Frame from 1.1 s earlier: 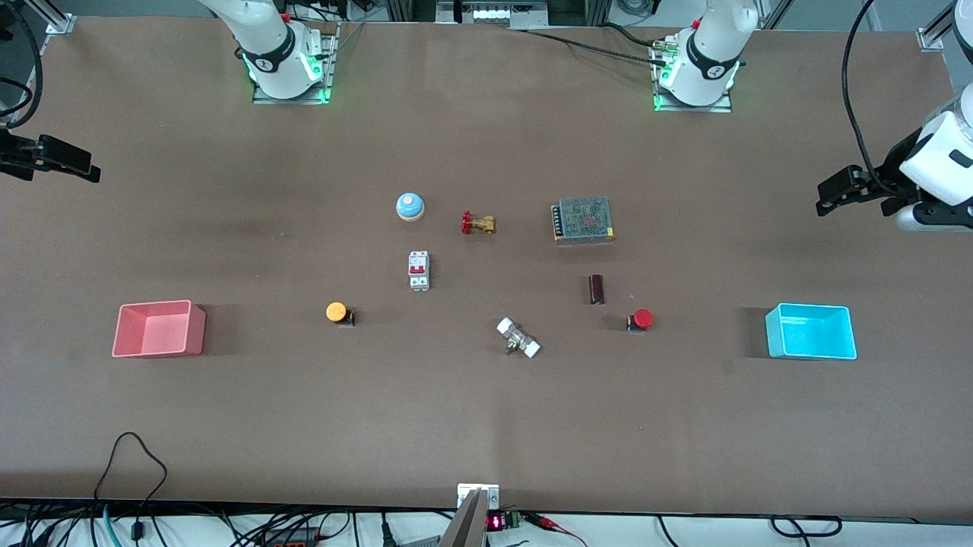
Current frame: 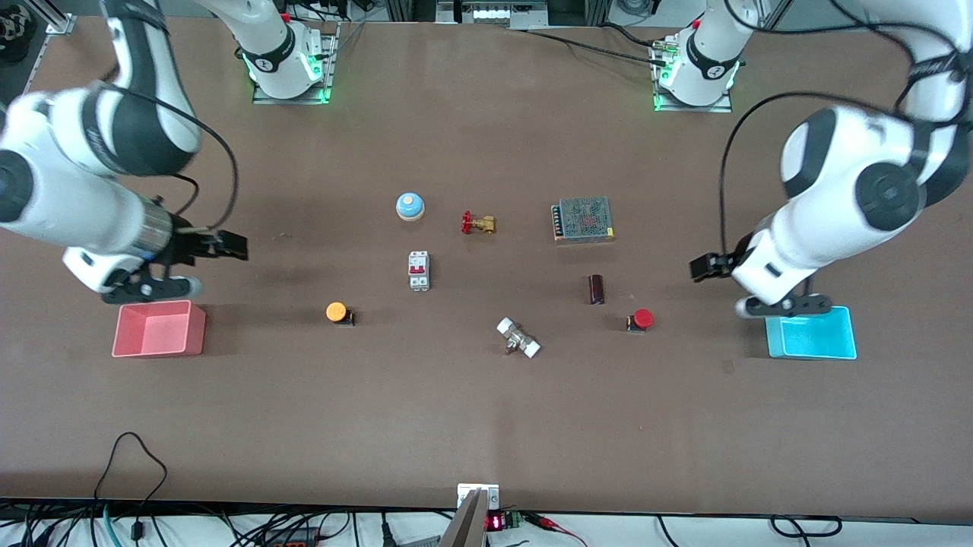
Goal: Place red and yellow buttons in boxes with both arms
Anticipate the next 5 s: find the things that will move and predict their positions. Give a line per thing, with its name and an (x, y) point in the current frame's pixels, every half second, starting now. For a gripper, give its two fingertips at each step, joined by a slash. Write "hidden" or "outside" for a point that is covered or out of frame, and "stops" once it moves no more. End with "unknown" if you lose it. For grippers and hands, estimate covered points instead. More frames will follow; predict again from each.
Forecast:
yellow push button: (339, 313) (339, 313) (339, 313) (339, 313) (337, 315) (332, 320) (280, 323) (186, 321) (150, 319) (141, 320) (150, 323)
red push button: (640, 321) (640, 321) (640, 321) (640, 321) (652, 324) (687, 332) (735, 339) (788, 340) (812, 334) stops
robot's left gripper: (695, 278)/(744, 276) (640, 313)/(681, 306) (624, 317)/(663, 310) (622, 316)/(652, 310) (629, 318)/(645, 315) (653, 333)/(669, 329) (723, 332)/(740, 330) (790, 333)/(808, 334) (821, 326)/(838, 328) (801, 325)/(817, 328) (797, 328)/(833, 333)
robot's right gripper: (194, 260)/(242, 255) (271, 293)/(316, 289) (304, 303)/(346, 301) (313, 310)/(354, 309) (323, 311)/(350, 311) (328, 312)/(346, 312) (282, 328)/(301, 330) (159, 308)/(180, 311) (119, 308)/(139, 309) (139, 315)/(158, 316) (151, 317)/(169, 318)

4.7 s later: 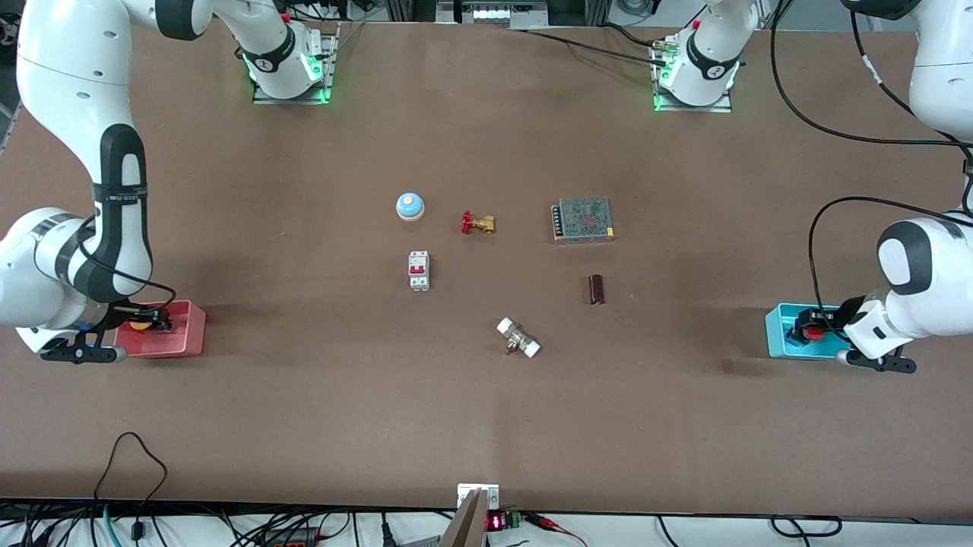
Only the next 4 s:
robot's left gripper: (797, 325)/(818, 328) (804, 335)/(846, 341) (799, 338)/(847, 341) (788, 301)/(842, 300) (791, 253)/(850, 252) (814, 239)/(875, 240) (819, 233)/(881, 235) (834, 225)/(899, 226) (841, 223)/(905, 223)
robot's right gripper: (145, 316)/(164, 317) (153, 319)/(171, 319) (139, 324)/(175, 326) (111, 319)/(157, 318) (161, 293)/(209, 289) (114, 245)/(167, 241) (76, 239)/(134, 236) (54, 212)/(113, 213) (51, 193)/(111, 195)

